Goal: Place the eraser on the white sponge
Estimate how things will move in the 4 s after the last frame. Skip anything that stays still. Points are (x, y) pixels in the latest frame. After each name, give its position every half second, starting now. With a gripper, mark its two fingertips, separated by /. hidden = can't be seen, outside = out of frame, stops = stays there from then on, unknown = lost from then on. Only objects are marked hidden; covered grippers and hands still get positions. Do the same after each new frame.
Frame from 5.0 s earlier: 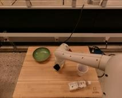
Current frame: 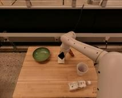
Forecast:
black eraser: (62, 55) (61, 56) (61, 56) (61, 56) (61, 56) (60, 56) (60, 57) (59, 59) (59, 61)
robot's right gripper: (65, 58)/(60, 55) (64, 57)/(60, 55) (64, 58)/(60, 55) (64, 57)/(61, 55) (63, 57)/(60, 56) (63, 58)/(59, 56) (65, 60)/(56, 55) stops

